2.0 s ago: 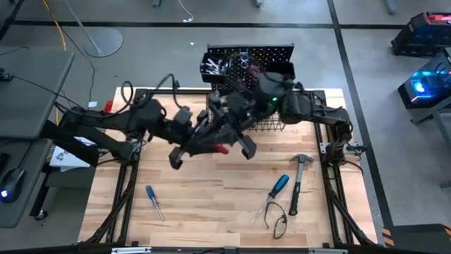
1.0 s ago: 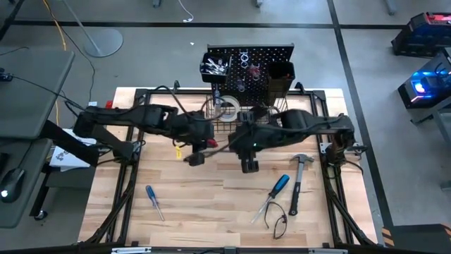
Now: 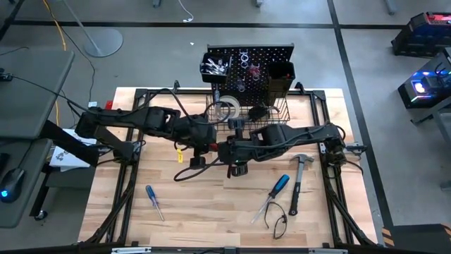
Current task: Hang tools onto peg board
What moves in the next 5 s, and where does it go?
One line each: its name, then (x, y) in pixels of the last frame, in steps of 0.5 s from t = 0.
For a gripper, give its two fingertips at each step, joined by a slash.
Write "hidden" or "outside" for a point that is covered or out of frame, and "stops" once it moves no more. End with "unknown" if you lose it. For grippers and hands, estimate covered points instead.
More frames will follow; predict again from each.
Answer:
red T-handle hex key: (214, 147) (214, 146) (213, 145) (216, 142) (253, 105) (287, 72) (273, 80) (243, 61) (261, 54) (279, 48) (289, 45)
robot's left gripper: (216, 144)/(216, 147) (216, 143)/(216, 146) (216, 143)/(216, 146) (215, 141)/(214, 148) (199, 129)/(199, 141) (200, 136)/(201, 146) (197, 143)/(195, 153) (194, 142)/(193, 152) (194, 126)/(196, 135) (191, 109)/(195, 115) (191, 109)/(196, 117)
robot's right gripper: (224, 146)/(224, 146) (221, 150)/(221, 144) (221, 143)/(221, 142) (223, 142)/(223, 142) (244, 123)/(244, 123) (295, 70)/(295, 70) (274, 94)/(274, 94) (247, 63)/(247, 63) (286, 60)/(286, 60) (292, 48)/(292, 48) (283, 50)/(283, 50)

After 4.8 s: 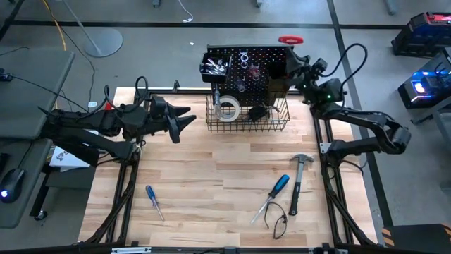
red T-handle hex key: (290, 44) (286, 47) (278, 71) (278, 71) stops
robot's left gripper: (191, 108)/(195, 115) (191, 113)/(196, 120) (191, 114)/(195, 122) (191, 115)/(195, 123) (191, 115)/(195, 123) (190, 115)/(195, 124) (190, 115)/(194, 124) (190, 115)/(194, 123) (190, 116)/(195, 124) (191, 121)/(195, 129) (192, 123)/(195, 132)
robot's right gripper: (286, 48)/(286, 48) (282, 51)/(283, 49) (279, 53)/(281, 52) (280, 54)/(281, 53) (291, 54)/(292, 51) (286, 84)/(288, 81) (280, 84)/(284, 81) (288, 78)/(293, 76) (293, 54)/(296, 54) (296, 56)/(299, 56) (288, 57)/(291, 58)

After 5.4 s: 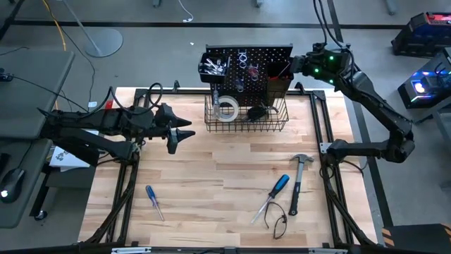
red T-handle hex key: (278, 75) (282, 70) (275, 55) (241, 33) (209, 44) (189, 64) (187, 64) (190, 70) (201, 87) (211, 102) (214, 104)
robot's left gripper: (192, 123)/(195, 132) (191, 123)/(194, 132) (193, 115)/(195, 125) (178, 58)/(172, 64) (178, 48)/(166, 51) (189, 59)/(177, 60) (192, 64)/(185, 64) (191, 62)/(190, 63) (193, 90)/(193, 91) (211, 104)/(211, 106) (215, 105)/(215, 107)
robot's right gripper: (288, 58)/(288, 58) (293, 53)/(293, 53) (317, 29)/(317, 29) (284, 23)/(284, 23) (223, 39)/(223, 39) (211, 50)/(211, 50) (209, 51)/(209, 51) (206, 57)/(207, 51) (234, 76)/(237, 64) (221, 115)/(222, 105) (217, 115)/(218, 109)

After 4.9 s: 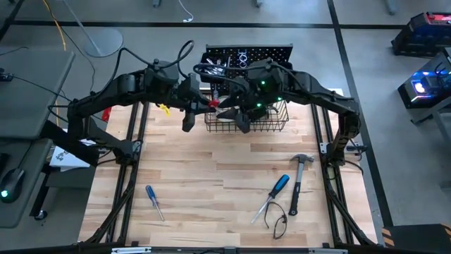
red T-handle hex key: (214, 104) (215, 103) (214, 104) (215, 103) (215, 102) (219, 100) (237, 75) (252, 60) (219, 61) (203, 73) (202, 77)
robot's left gripper: (214, 105)/(214, 108) (216, 104)/(216, 107) (215, 104)/(215, 106) (216, 102)/(216, 105) (216, 101)/(216, 104) (213, 96)/(214, 103) (193, 89)/(196, 100) (189, 94)/(191, 102) (181, 77)/(181, 77) (192, 80)/(192, 80) (191, 76)/(191, 76)
robot's right gripper: (217, 116)/(217, 109) (217, 114)/(218, 109) (216, 113)/(216, 111) (216, 112)/(216, 111) (216, 113)/(216, 111) (220, 109)/(220, 109) (240, 83)/(240, 83) (253, 68)/(253, 68) (214, 67)/(214, 67) (198, 80)/(198, 80) (197, 83)/(197, 83)

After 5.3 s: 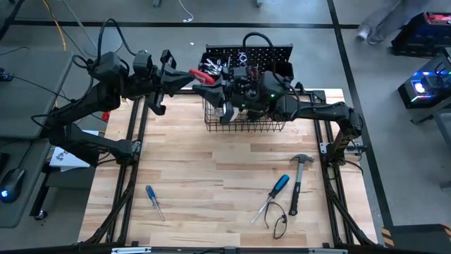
red T-handle hex key: (201, 80) (206, 85) (237, 68) (276, 58) (286, 63) (281, 65) (276, 67) (276, 72) stops
robot's left gripper: (194, 76)/(194, 76) (203, 79)/(203, 79) (180, 77)/(180, 77) (180, 82)/(180, 82) (180, 80)/(180, 80) (180, 80)/(180, 80) (180, 80)/(180, 80) (180, 80)/(180, 80) (177, 77)/(177, 77) (172, 78)/(172, 78) (177, 85)/(177, 85)
robot's right gripper: (194, 88)/(194, 88) (193, 88)/(193, 88) (224, 68)/(224, 68) (278, 59)/(278, 59) (281, 62)/(281, 62) (277, 66)/(277, 66) (273, 67)/(281, 66) (285, 64)/(294, 63) (286, 63)/(294, 60) (271, 161)/(277, 157) (288, 179)/(296, 180)

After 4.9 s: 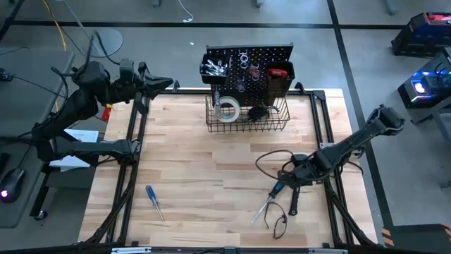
red T-handle hex key: (278, 74) (278, 74) (278, 74) (278, 74) (278, 74) (278, 74) (271, 70) (263, 74) (254, 78) stops
black pegboard with wire basket: (249, 87) (249, 87) (249, 87) (249, 87) (249, 87) (249, 87) (242, 86) (234, 91) (227, 96) stops
robot's left gripper: (173, 79)/(173, 79) (197, 104)/(197, 104) (200, 77)/(201, 78) (206, 67)/(209, 74) (214, 68)/(215, 75) (219, 70)/(219, 74) (212, 71)/(212, 73) (199, 88)/(198, 91) stops
robot's right gripper: (287, 184)/(295, 184) (288, 176)/(296, 177) (284, 175)/(292, 175) (281, 175)/(289, 176) (281, 174)/(288, 176) (280, 175)/(288, 176) (279, 175)/(286, 176) (266, 158)/(271, 160) (286, 62)/(286, 62) (265, 41)/(265, 41) (258, 47)/(258, 47)

